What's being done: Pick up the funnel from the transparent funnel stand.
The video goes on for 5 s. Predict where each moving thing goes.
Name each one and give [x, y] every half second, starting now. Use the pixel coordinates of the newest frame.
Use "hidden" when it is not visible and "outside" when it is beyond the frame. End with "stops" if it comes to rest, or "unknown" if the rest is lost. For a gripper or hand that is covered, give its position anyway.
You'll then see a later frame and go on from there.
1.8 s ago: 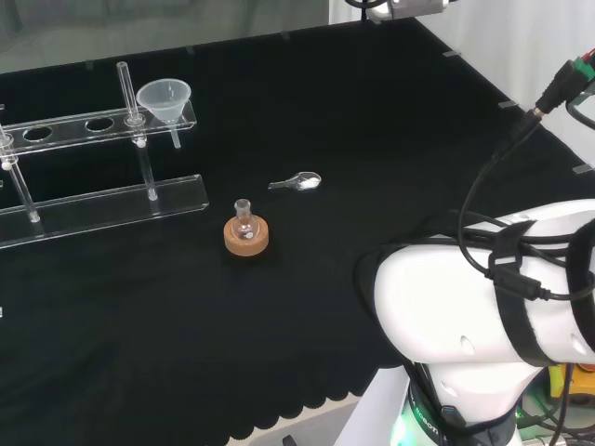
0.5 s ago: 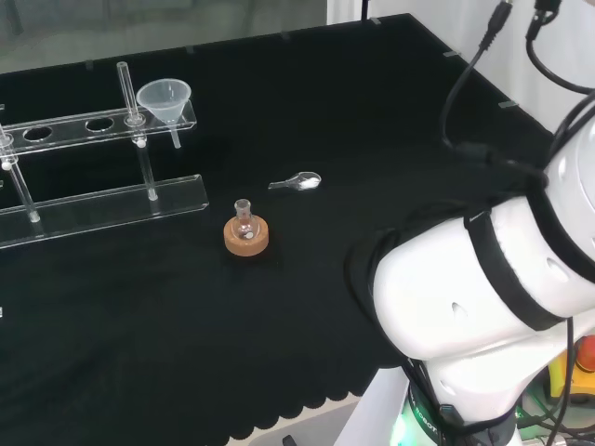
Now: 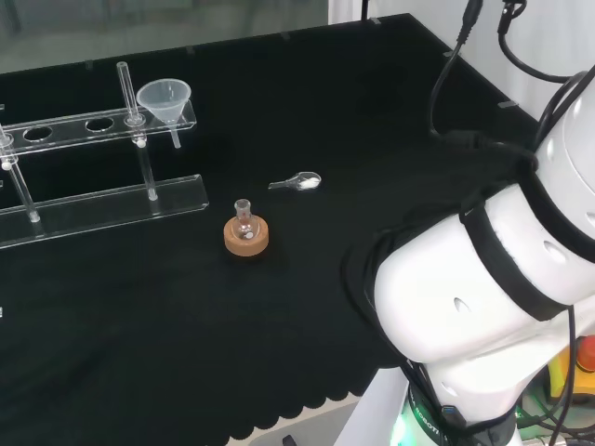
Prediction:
robot's hand: outside outside outside [172, 5] [148, 28] [142, 32] [137, 60] [150, 55] [162, 41] [165, 36] [159, 11]

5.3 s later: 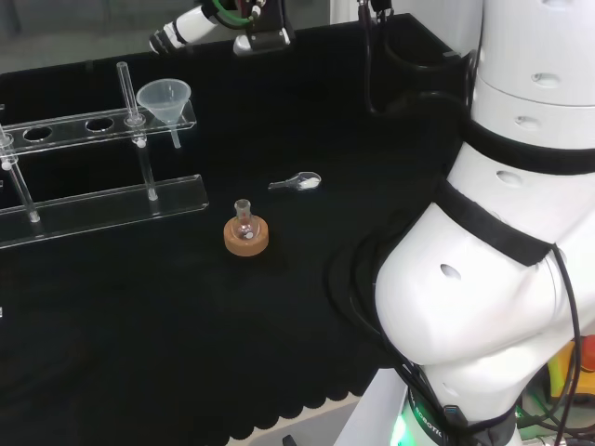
robot's hand: [157, 12] [153, 12] [135, 37] [130, 58] [127, 69] [139, 71] [146, 81] [141, 87] [140, 90] [142, 86] [154, 97]

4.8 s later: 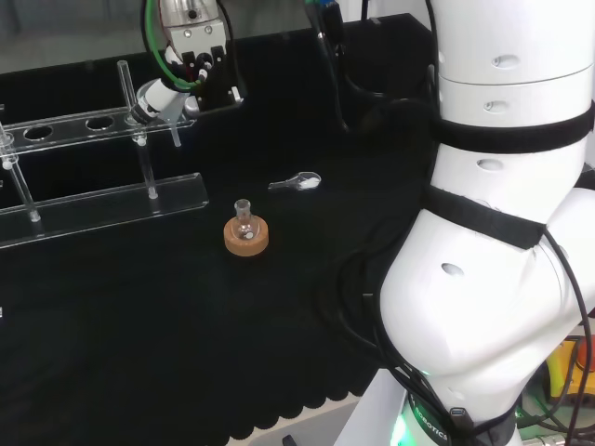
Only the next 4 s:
translucent plastic funnel: [166, 104] [166, 101] [166, 100] [162, 96] [162, 87] [166, 68] [170, 50] [179, 39] [190, 31]
robot's hand: [153, 94] [155, 98] [160, 102] [158, 100] [155, 94] [156, 76] [171, 61] [176, 44] [196, 41]

